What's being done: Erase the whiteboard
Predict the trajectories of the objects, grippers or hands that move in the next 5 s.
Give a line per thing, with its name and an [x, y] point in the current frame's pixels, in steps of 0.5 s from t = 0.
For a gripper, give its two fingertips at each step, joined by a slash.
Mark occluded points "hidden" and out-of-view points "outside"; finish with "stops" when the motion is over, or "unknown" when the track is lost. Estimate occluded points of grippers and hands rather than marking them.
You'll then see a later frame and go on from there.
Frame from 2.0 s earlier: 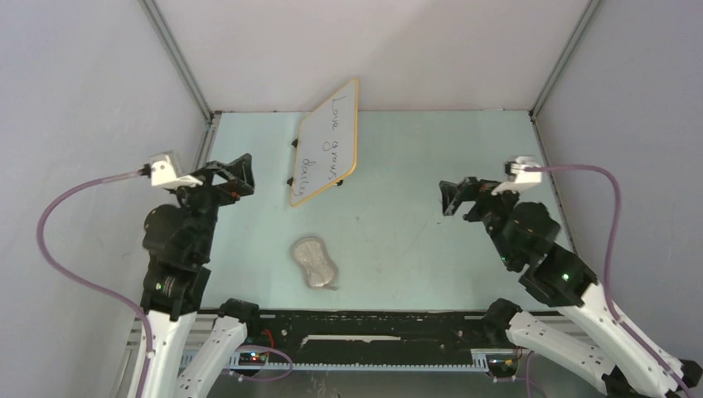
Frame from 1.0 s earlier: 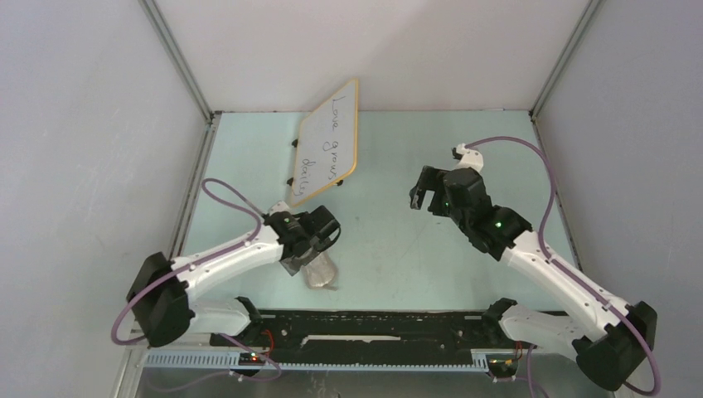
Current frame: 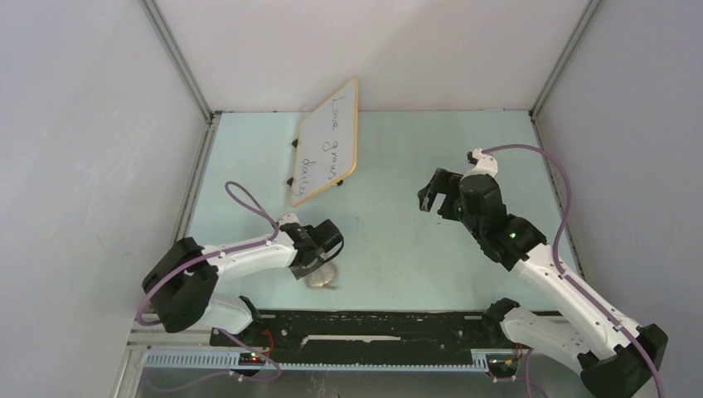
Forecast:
grey sponge eraser: [314, 263] [314, 262] [310, 257] [288, 231] [254, 180] [270, 156] [284, 147] [287, 151] [286, 157] [285, 157] [290, 153]
robot's left gripper: [301, 270]/[311, 264] [308, 266]/[309, 265] [306, 257]/[306, 257] [268, 228]/[268, 228] [242, 183]/[242, 183] [263, 153]/[263, 153] [282, 151]/[282, 151] [288, 159]/[288, 159] [277, 162]/[277, 162] [281, 163]/[281, 163] [286, 158]/[286, 158]
robot's right gripper: [421, 192]/[453, 199] [418, 193]/[449, 200] [385, 200]/[404, 202] [355, 199]/[364, 201] [352, 204]/[361, 205] [357, 197]/[366, 197] stops

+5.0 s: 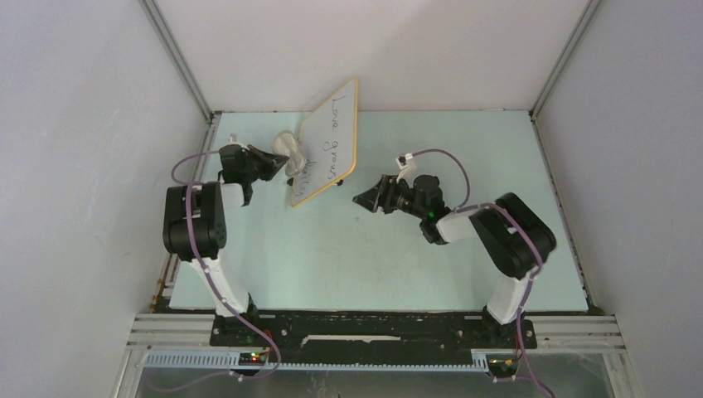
grey sponge eraser: [290, 153] [306, 134] [315, 139] [316, 142] [314, 141] [330, 132] [334, 131] [332, 135] [332, 134] [325, 139] [329, 144]
robot's left gripper: [285, 157]/[285, 157] [303, 137]/[303, 137] [312, 143]/[312, 143] [313, 146]/[313, 146] [314, 146]/[314, 146] [326, 138]/[326, 138] [322, 140]/[322, 140] [318, 146]/[318, 146] [332, 137]/[332, 137] [309, 149]/[309, 149] [327, 145]/[327, 145]
robot's right gripper: [355, 196]/[367, 195] [363, 140]/[379, 147] [346, 159]/[363, 164] [351, 158]/[356, 160] [350, 156]/[350, 156] stops

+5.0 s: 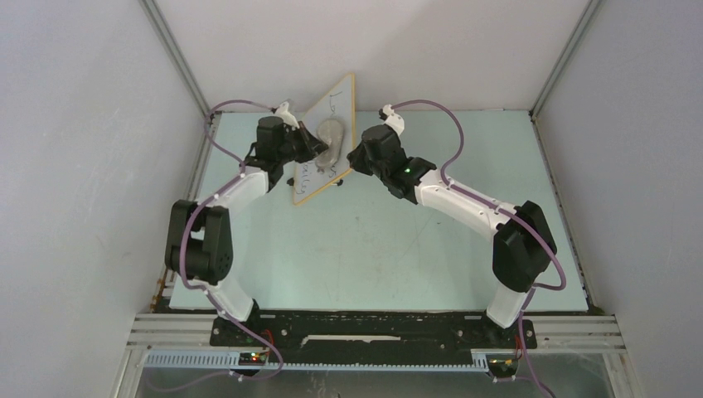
grey sponge eraser: [328, 144] [331, 143] [314, 152] [330, 146] [318, 150] [329, 150] [330, 153] [318, 158] [331, 155] [322, 159] [324, 160]
robot's left gripper: [326, 146]/[326, 146] [323, 148]/[323, 148] [314, 156]/[314, 156] [333, 148]/[333, 148] [312, 157]/[312, 157] [325, 153]/[325, 153] [331, 152]/[331, 152] [314, 164]/[314, 164] [330, 159]/[330, 159] [315, 168]/[315, 168] [326, 163]/[326, 163]

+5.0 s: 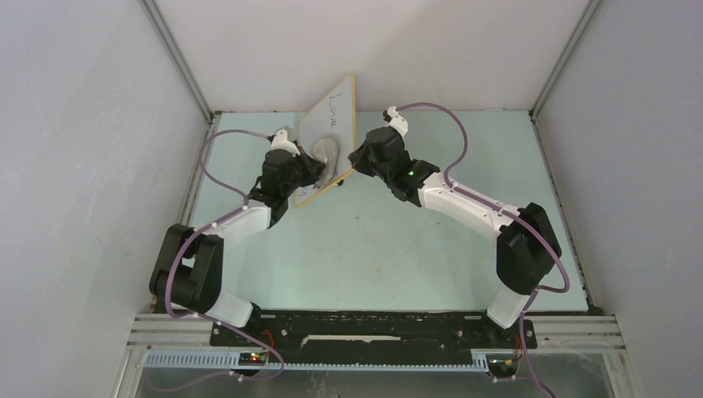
grey sponge eraser: [324, 161] [332, 159] [325, 164] [334, 162] [325, 165] [325, 169] [335, 167] [326, 168] [329, 169] [335, 166] [305, 168]
robot's left gripper: [323, 164]/[323, 164] [330, 162]/[330, 162] [318, 171]/[318, 171] [333, 164]/[333, 164] [325, 169]/[325, 169] [325, 173]/[325, 173] [333, 170]/[333, 170] [315, 178]/[315, 178] [328, 171]/[328, 171] [338, 169]/[338, 169] [306, 172]/[306, 172]

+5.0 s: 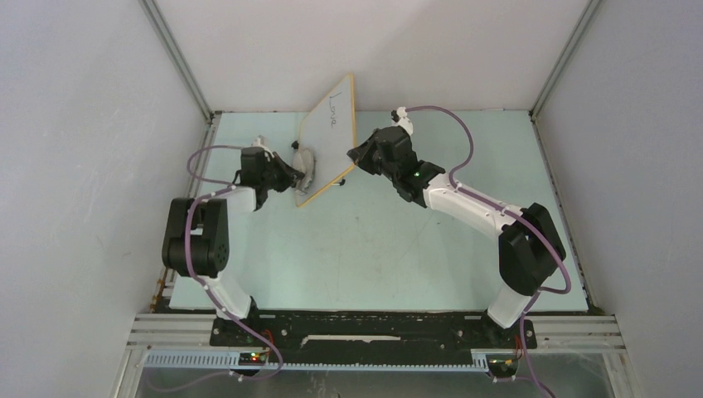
grey sponge eraser: [303, 168] [301, 166] [314, 147] [311, 148] [305, 154] [318, 143] [313, 149] [313, 160] [309, 169] stops
robot's left gripper: [302, 174]/[302, 174] [299, 170]/[299, 170] [315, 152]/[315, 152] [305, 156]/[305, 156] [302, 160]/[302, 160] [318, 148]/[318, 148] [303, 165]/[303, 165] [316, 163]/[316, 163] [310, 173]/[310, 173] [302, 179]/[302, 179] [314, 172]/[314, 172]

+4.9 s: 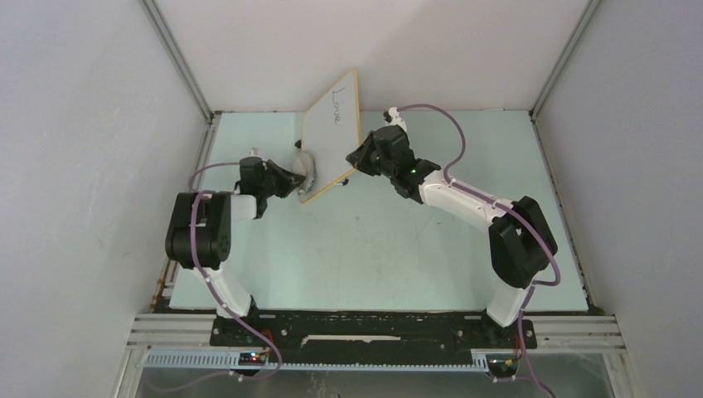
grey sponge eraser: [303, 173] [311, 172] [303, 180] [309, 182] [295, 192] [295, 186] [283, 168] [296, 181] [298, 187] [309, 174] [311, 172]
robot's left gripper: [305, 177]/[305, 177] [313, 176]/[313, 176] [301, 188]/[301, 188] [309, 187]/[309, 187] [295, 199]/[295, 199] [297, 190]/[297, 190] [278, 169]/[278, 169] [307, 190]/[307, 190] [292, 193]/[292, 193] [312, 170]/[312, 170] [308, 183]/[308, 183]

